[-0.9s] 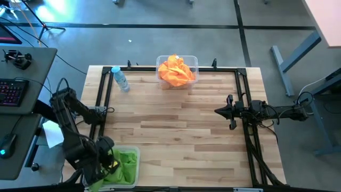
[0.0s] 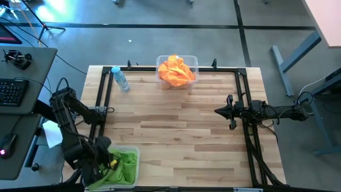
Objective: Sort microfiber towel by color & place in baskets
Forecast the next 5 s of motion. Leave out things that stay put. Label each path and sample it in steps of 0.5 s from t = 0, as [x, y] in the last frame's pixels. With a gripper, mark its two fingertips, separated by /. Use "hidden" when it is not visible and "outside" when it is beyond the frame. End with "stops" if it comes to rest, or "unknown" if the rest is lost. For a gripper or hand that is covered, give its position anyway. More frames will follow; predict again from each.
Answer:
robot's left gripper: [108, 158]/[112, 160] [115, 166]/[119, 168] [106, 155]/[110, 157] [95, 148]/[99, 152] [110, 132]/[112, 136] [138, 125]/[138, 125] [140, 119]/[140, 119] [138, 112]/[138, 112] [135, 110]/[135, 110] stops

